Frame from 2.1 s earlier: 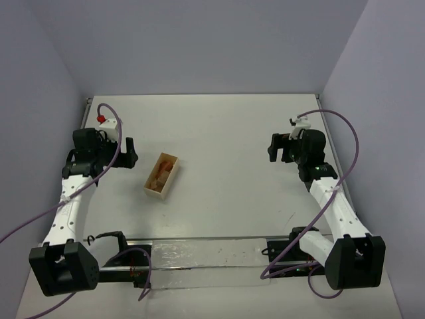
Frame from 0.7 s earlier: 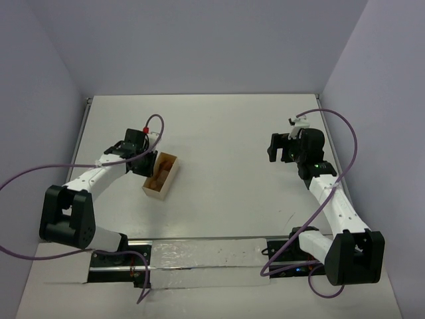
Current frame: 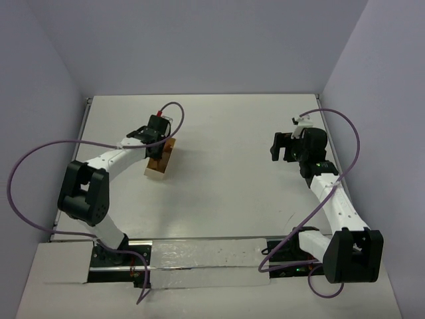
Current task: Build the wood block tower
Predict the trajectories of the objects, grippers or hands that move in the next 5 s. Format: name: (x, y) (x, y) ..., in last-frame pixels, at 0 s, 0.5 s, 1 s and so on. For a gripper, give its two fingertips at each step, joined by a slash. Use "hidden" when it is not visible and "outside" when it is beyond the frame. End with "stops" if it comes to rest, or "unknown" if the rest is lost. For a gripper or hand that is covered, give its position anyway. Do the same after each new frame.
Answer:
open wooden box: (160, 158) (178, 143) (187, 153) (190, 157) (186, 154) (186, 150) (186, 151) (179, 145) (172, 146) (180, 162) (130, 130)
robot's left gripper: (152, 154)/(152, 154) (171, 145)/(171, 145) (183, 151)/(183, 151) (190, 158)/(190, 158) (191, 152)/(191, 152) (187, 146)/(187, 146) (190, 149)/(190, 149) (183, 142)/(183, 142) (170, 136)/(170, 136) (184, 161)/(184, 161) (116, 130)/(116, 130)
robot's right gripper: (271, 149)/(293, 147) (273, 148)/(295, 147) (281, 142)/(302, 142) (281, 142)/(302, 143) (283, 143)/(303, 143) (283, 143)/(304, 144) (283, 144)/(303, 145) (283, 144)/(303, 145) (282, 145)/(302, 146) (281, 146)/(301, 147) (279, 147)/(298, 148)

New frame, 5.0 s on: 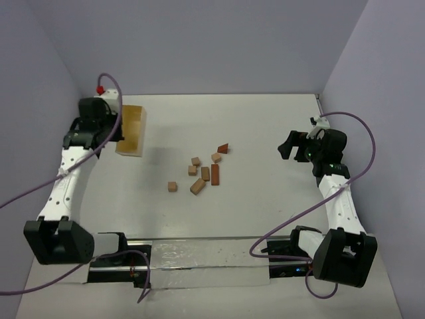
open wooden box: (131, 130) (110, 125) (109, 126) (109, 128) stops
robot's left gripper: (122, 131)/(122, 131) (102, 127)/(102, 127) (101, 124)/(101, 124) (101, 129)/(101, 129) (95, 131)/(108, 129) (82, 91)/(102, 91) (173, 148)/(184, 159) (208, 170)/(213, 174) (211, 167)/(217, 170) (188, 183)/(198, 189) (193, 187)/(198, 190)

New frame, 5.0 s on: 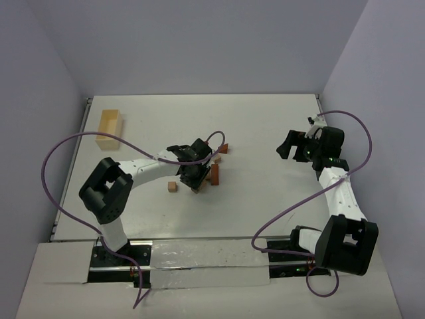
long red-brown block: (214, 174) (216, 174) (217, 174) (217, 174) (217, 174) (217, 174) (217, 174) (217, 174) (217, 174) (222, 169) (248, 141)
tan rectangular block: (199, 185) (200, 184) (202, 183) (202, 182) (202, 183) (198, 157) (174, 142) (163, 140) (161, 142) stops
robot's left gripper: (193, 187)/(198, 190) (196, 186)/(201, 189) (195, 184)/(204, 190) (199, 181)/(205, 186) (199, 182)/(204, 185) (192, 154)/(198, 156) (169, 142)/(175, 143) (158, 141)/(165, 142) (157, 143)/(163, 143) (157, 145)/(163, 145) (159, 146)/(165, 146)
robot's right gripper: (278, 149)/(297, 151) (278, 149)/(296, 151) (278, 149)/(296, 150) (278, 149)/(296, 150) (277, 149)/(296, 150) (270, 149)/(286, 150) (228, 167)/(241, 165) (211, 180)/(224, 176) (211, 182)/(223, 177) (218, 177)/(225, 175) (244, 144)/(251, 142)

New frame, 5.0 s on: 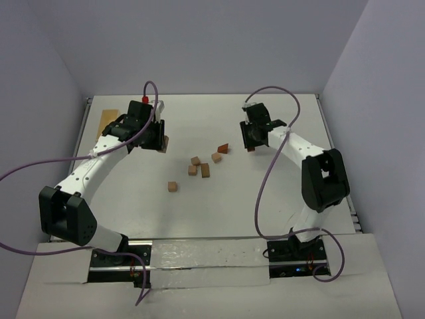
long red-brown block: (249, 142) (235, 140) (218, 151) (201, 168) (190, 184) (196, 174) (205, 147) (211, 150) (211, 156) stops
red-brown triangular block: (223, 149) (223, 149) (209, 156) (191, 171) (178, 189) (176, 194) stops
tan rectangular block: (163, 144) (163, 144) (162, 143) (160, 142) (152, 139) (149, 136) (149, 133) (149, 132) (149, 132) (151, 132) (160, 130)
tan rectangular block: (205, 170) (205, 170) (202, 173) (193, 183) (181, 202) (179, 209) stops
small wooden cube: (172, 187) (172, 187) (172, 187) (169, 188) (158, 194) stops
small wooden cube: (192, 170) (192, 170) (190, 172) (182, 180) (169, 195) (167, 198) stops
small wooden cube: (195, 161) (195, 161) (192, 164) (181, 172) (166, 187) stops
small wooden cube: (216, 158) (216, 158) (210, 165) (199, 178) (187, 196) (185, 201) stops
robot's left gripper: (158, 146)/(165, 146) (158, 146)/(164, 147) (157, 145)/(164, 145) (156, 144)/(163, 145) (147, 141)/(153, 141) (143, 138)/(150, 138) (145, 136)/(152, 135) (146, 134)/(152, 133) (146, 134)/(152, 133) (146, 134)/(152, 133) (157, 130)/(163, 130)
robot's right gripper: (245, 146)/(252, 144) (232, 145)/(238, 141) (211, 161)/(215, 156) (199, 172)/(203, 166) (186, 194)/(190, 188) (197, 170)/(204, 167) (203, 144)/(211, 144) (209, 154)/(216, 153) (208, 160)/(215, 159) (200, 163)/(217, 161) (202, 143)/(223, 141)

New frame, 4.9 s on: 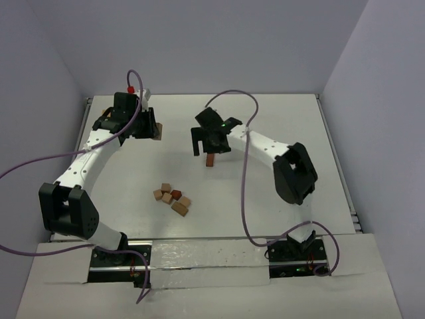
tan rectangular block: (157, 132) (170, 126) (170, 125) (172, 125) (181, 128) (202, 145) (209, 150) stops
robot's left gripper: (153, 133)/(159, 133) (165, 127)/(171, 127) (165, 127)/(171, 126) (165, 126)/(171, 126) (170, 129)/(176, 129) (198, 146)/(204, 146) (211, 156)/(217, 156) (207, 155)/(213, 155) stops
robot's right gripper: (198, 154)/(219, 151) (222, 144)/(239, 143) (220, 150)/(237, 150) (215, 150)/(232, 149) (216, 151)/(233, 149) (236, 138)/(256, 139) (244, 138)/(265, 140) stops

